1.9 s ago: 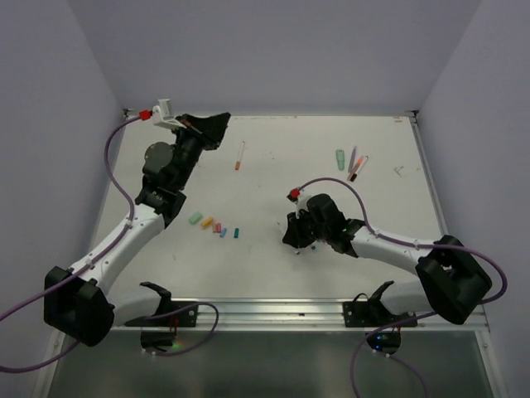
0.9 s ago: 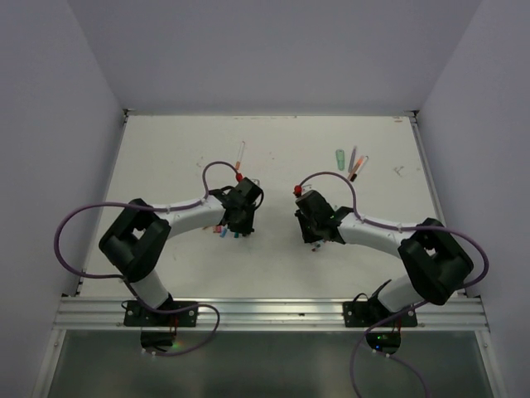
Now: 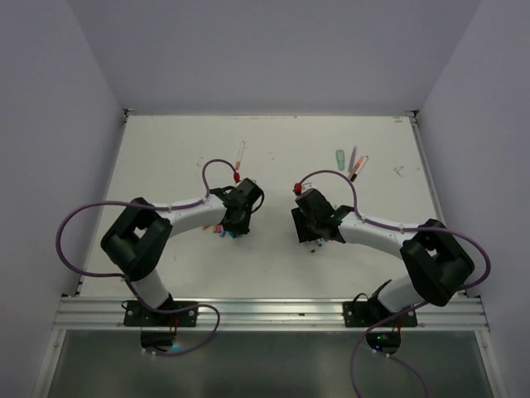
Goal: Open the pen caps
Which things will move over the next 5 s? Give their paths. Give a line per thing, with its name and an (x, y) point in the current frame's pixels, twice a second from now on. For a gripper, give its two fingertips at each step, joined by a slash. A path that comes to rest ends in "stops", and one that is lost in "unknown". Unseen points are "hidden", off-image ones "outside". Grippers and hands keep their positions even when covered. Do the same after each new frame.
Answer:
white pen with orange end: (240, 154) hidden (240, 154) (240, 154) hidden hidden (263, 170) (263, 181) (264, 191) (265, 193) (268, 195)
orange cap: (238, 166) hidden (238, 166) (238, 166) hidden hidden hidden hidden hidden hidden (255, 196)
robot's left gripper: (235, 230)/(242, 231) (238, 197)/(260, 200) (225, 161)/(245, 162) (230, 152)/(243, 154) (233, 162)/(241, 164) (235, 173)/(237, 174) (252, 177)/(253, 179) (254, 186)/(255, 188) (255, 190)/(255, 192) stops
robot's right gripper: (299, 235)/(310, 232) (290, 212)/(314, 206) (296, 204)/(323, 199) (293, 207)/(320, 202) (292, 209)/(319, 204) (294, 208)/(320, 203) (297, 187)/(322, 181) (281, 178)/(299, 171) (271, 192)/(285, 185) (269, 198)/(277, 193) (270, 202)/(271, 200)

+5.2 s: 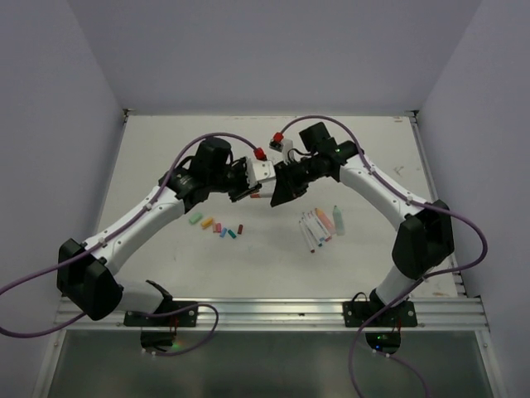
white pen with orange end: (270, 196) (277, 194) (265, 181) (259, 182) (254, 182) (252, 183) (252, 186) (256, 191) (264, 207) (275, 229) (284, 232)
orange cap: (255, 196) (262, 188) (253, 171) (247, 170) (242, 170) (243, 170) (244, 173) (248, 179) (235, 166) (206, 136) (225, 137)
robot's left gripper: (257, 183)/(259, 190) (227, 159)/(253, 163) (237, 170)/(252, 160) (243, 166)/(249, 158) (243, 161)/(245, 159) (244, 160)/(246, 159) (247, 159)/(248, 158) (249, 163)/(250, 162) (252, 168)/(254, 168) (207, 130)/(208, 129) (219, 114)/(221, 114)
robot's right gripper: (272, 204)/(274, 203) (277, 203)/(279, 201) (262, 189)/(265, 187) (251, 190)/(254, 188) (249, 187)/(252, 185) (243, 199)/(258, 187) (239, 193)/(252, 182) (248, 197)/(250, 194) (253, 205)/(255, 202) (266, 230)/(269, 228) (278, 241)/(280, 239)

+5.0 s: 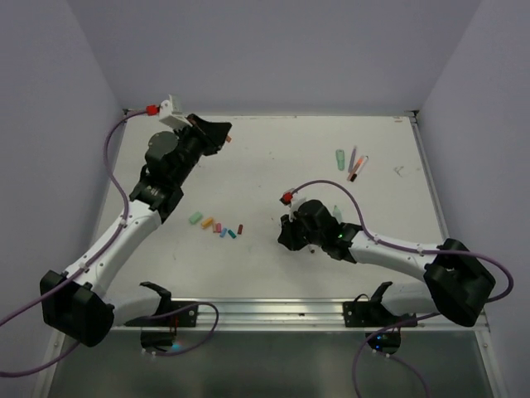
white pen with orange end: (285, 232) (290, 235) hidden (299, 241) stops
orange cap: (228, 138) (251, 213) (247, 231) stops
slim purple pen: (352, 159) (352, 159) (352, 159) (352, 159) hidden hidden hidden (352, 159) (346, 158) (335, 156) (313, 166)
robot's left gripper: (228, 125)/(230, 125) (256, 217)/(258, 217) (247, 228)/(249, 229) (244, 227)/(248, 228) (245, 216)/(255, 217) (220, 174)/(249, 173) (202, 177)/(231, 177) (204, 175)/(232, 176) (206, 174)/(234, 175) (219, 168)/(246, 169) (248, 158)/(267, 157)
robot's right gripper: (279, 239)/(281, 238) (290, 246)/(293, 245) (295, 244)/(298, 243) (298, 243)/(305, 241) (289, 219)/(309, 215) (336, 174)/(354, 179) (347, 158)/(353, 161) (351, 151)/(357, 153) (352, 157)/(354, 158) (339, 153)/(341, 153) (288, 169)/(290, 168)

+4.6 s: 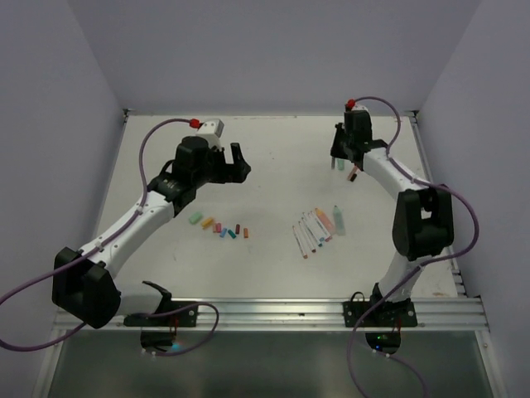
slim purple pen: (334, 156) (309, 168) (284, 179) (274, 183) (273, 183) (272, 189) (277, 205) (287, 228) (296, 239) (301, 241) (301, 242)
translucent lilac cap: hidden hidden (272, 171) (270, 170) (268, 170) (266, 176) (265, 182) hidden hidden (255, 230) (253, 233)
robot's left gripper: (223, 167)/(249, 168) (250, 159)/(269, 157) (270, 166)/(281, 164) (272, 161)/(273, 161) (271, 162)/(272, 162) (267, 164)/(268, 164) (218, 128)/(219, 127) (247, 143)/(248, 143) (259, 215)/(261, 215) (253, 228)/(255, 229) (247, 231)/(255, 232)
robot's right gripper: (333, 150)/(336, 150) (284, 173)/(286, 172) (272, 175)/(274, 174) (270, 176)/(272, 175) (264, 183)/(269, 180) (264, 188)/(265, 187) (286, 235)/(288, 233) (286, 235)/(288, 234) (291, 244)/(294, 243) (300, 240)/(303, 239) (297, 240)/(307, 238)

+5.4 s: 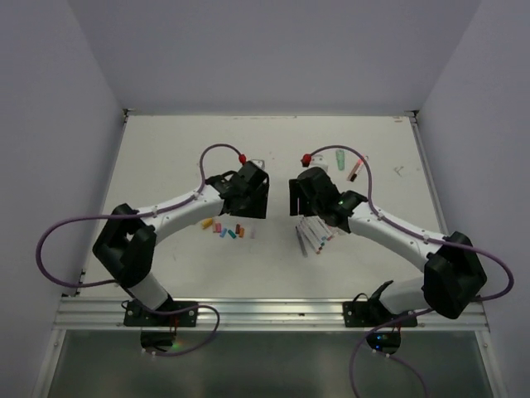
slim orange highlighter: (355, 168) hidden (355, 168) (354, 167) (350, 166) (329, 172) (286, 187) (275, 190) (271, 191) (268, 195) (278, 222)
translucent peach cap: (360, 160) hidden hidden hidden hidden hidden (277, 177) (271, 179) (266, 180) (263, 184) hidden
robot's left gripper: (246, 214)/(263, 215) (215, 188)/(243, 186) (212, 192)/(239, 191) (214, 190)/(241, 189) (216, 192)/(242, 191) (240, 182)/(263, 181) (263, 172)/(279, 170) (269, 172)/(277, 171) (272, 170)/(274, 170) (266, 171)/(268, 171) (225, 135)/(227, 134)
robot's right gripper: (293, 205)/(313, 203) (340, 169)/(354, 174) (350, 160)/(356, 163) (354, 166)/(359, 169) (353, 165)/(354, 165) (321, 156)/(322, 156) (280, 183)/(281, 183) (270, 184)/(271, 183) (264, 189)/(270, 185) (260, 194)/(262, 193) (276, 228)/(277, 226)

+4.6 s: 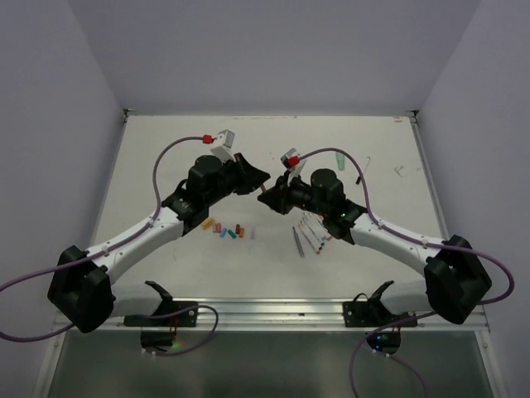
slim orange highlighter: (267, 197) (282, 231) (288, 231) (292, 239) stops
translucent peach cap: (262, 185) hidden hidden hidden (259, 230) hidden (256, 228) stops
short green highlighter: (340, 159) (340, 159) (340, 159) (340, 159) (340, 159) (340, 159) hidden (340, 159) (322, 164) (298, 170) (280, 174)
robot's left gripper: (264, 172)/(265, 172) (215, 124)/(217, 123) (255, 171)/(257, 170) (262, 221)/(264, 221) (255, 231)/(261, 232) (253, 222)/(265, 224) (219, 181)/(246, 179) (208, 190)/(236, 189) (214, 189)/(240, 189) (238, 192)/(260, 191) (257, 189)/(274, 188)
robot's right gripper: (260, 197)/(262, 195) (280, 237)/(281, 235) (285, 237)/(287, 236) (291, 242)/(293, 242) (294, 240)/(303, 238) (297, 204)/(322, 204) (336, 169)/(358, 177) (334, 152)/(350, 157) (334, 156)/(340, 158) (292, 167)/(299, 168) (278, 171)/(284, 174)

